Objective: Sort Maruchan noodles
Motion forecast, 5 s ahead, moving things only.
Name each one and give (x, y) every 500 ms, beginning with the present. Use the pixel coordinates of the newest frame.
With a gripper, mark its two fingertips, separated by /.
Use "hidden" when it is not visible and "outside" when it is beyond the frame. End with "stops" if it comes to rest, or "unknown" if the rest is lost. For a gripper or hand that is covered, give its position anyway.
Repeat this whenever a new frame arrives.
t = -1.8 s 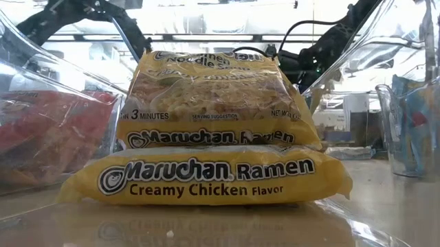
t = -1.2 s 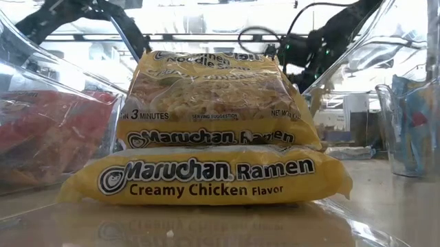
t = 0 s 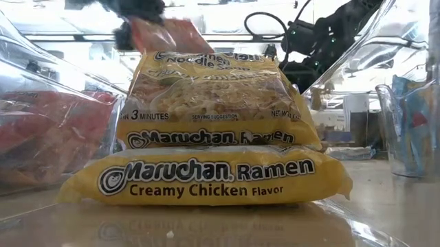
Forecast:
red ramen packet: (173, 45) (41, 8) (19, 12) (23, 11) (18, 15) (11, 28) (6, 46) (11, 64) (24, 122) stops
robot's left gripper: (161, 39)/(163, 30) outside outside outside outside outside outside outside outside outside (182, 25)/(195, 17)
robot's right gripper: (284, 118)/(286, 120) (286, 132)/(288, 134) (289, 144)/(292, 146) (289, 144)/(292, 146) (290, 144)/(292, 146) (290, 144)/(292, 146) (290, 144)/(292, 146) (290, 138)/(291, 139) (314, 131)/(315, 129) (349, 134)/(351, 131) (353, 136)/(355, 133)

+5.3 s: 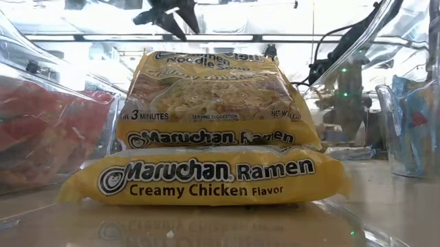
blue ramen packet: (347, 153) (346, 153) (333, 152) hidden hidden hidden hidden hidden hidden hidden hidden
robot's left gripper: (185, 40)/(196, 34) (195, 47)/(204, 41) (198, 59)/(205, 53) (219, 88)/(226, 80) (222, 94)/(229, 85) (223, 93)/(229, 84) (223, 93)/(229, 84) (223, 93)/(229, 84) (222, 93)/(227, 84) (213, 98)/(219, 89) (215, 104)/(220, 95)
robot's right gripper: (349, 138)/(352, 136) (349, 147)/(353, 145) (339, 154)/(344, 153) (292, 132)/(296, 136) (299, 131)/(297, 131) (303, 147)/(299, 146) (305, 155)/(310, 156) (281, 128)/(282, 130) (288, 149)/(286, 149) (288, 153)/(294, 154) (288, 129)/(291, 130)

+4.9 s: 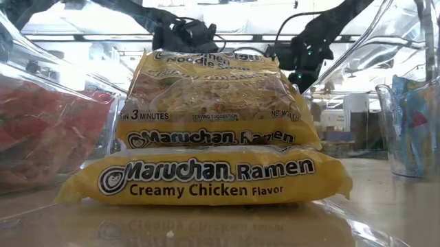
robot's left gripper: (215, 102)/(220, 94) (228, 104)/(233, 94) (227, 112)/(234, 102) (229, 112)/(236, 101) (240, 127)/(249, 117) (238, 132)/(247, 122) (235, 141)/(244, 132) (235, 145)/(245, 136) stops
robot's right gripper: (282, 129)/(286, 131) (301, 140)/(302, 140) (306, 152)/(308, 153) (303, 152)/(305, 153) (284, 140)/(287, 141) (283, 151)/(286, 151) (290, 159)/(293, 159) (296, 165)/(298, 165) (286, 149)/(288, 150) (280, 140)/(283, 142) (283, 149)/(286, 151)

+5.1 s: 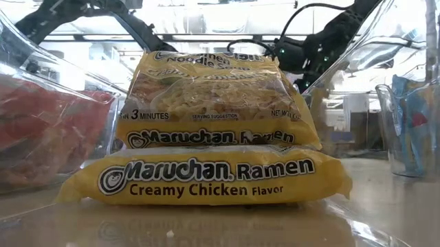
robot's left gripper: (235, 148)/(245, 138) (240, 146)/(250, 135) (251, 139)/(260, 127) (255, 136)/(263, 124) (268, 144)/(273, 137) (268, 138)/(272, 130) (263, 124)/(264, 118) (269, 112)/(267, 107) (276, 107)/(275, 102) (280, 103)/(279, 99) (280, 104)/(279, 98)
robot's right gripper: (284, 150)/(286, 151) (292, 157)/(294, 158) (290, 158)/(293, 159) (283, 155)/(286, 156) (285, 153)/(287, 155) (287, 114)/(289, 116) (293, 80)/(297, 89) (294, 81)/(296, 93) (296, 90)/(294, 99) stops

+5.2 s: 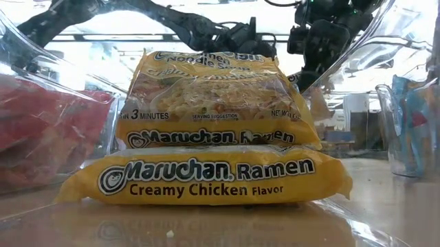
blue ramen packet: (296, 100) (311, 103) (319, 85) (329, 47) hidden hidden hidden hidden hidden hidden hidden
robot's left gripper: (281, 102)/(281, 96) (265, 102)/(265, 93) (255, 104)/(256, 94) (246, 80)/(247, 68) (241, 46)/(247, 33) (237, 24)/(248, 11) (236, 23)/(248, 10) (234, 22)/(245, 9) (232, 16)/(243, 3) (220, 8)/outside outside
robot's right gripper: (296, 91)/(295, 96) (311, 99)/(309, 104) (314, 77)/(313, 84) (350, 26)/(345, 39) outside outside outside outside outside outside (413, 13)/(396, 27)

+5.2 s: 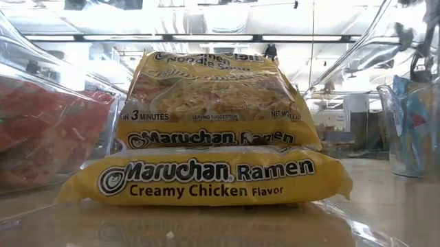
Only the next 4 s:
robot's left gripper: outside (124, 39)/(133, 27) (146, 66)/(150, 49) (138, 88)/(141, 71) (126, 112)/(129, 96) (111, 141)/(117, 130) (124, 105)/(127, 88) (123, 66)/(122, 46) (114, 38)/(109, 17)
robot's right gripper: (402, 11)/(388, 26) (378, 21)/(369, 34) (377, 34)/(369, 48) (371, 37)/(365, 48) (371, 37)/(365, 48) (371, 37)/(365, 48) (372, 29)/(366, 41) (361, 49)/(359, 59) (350, 65)/(354, 73)

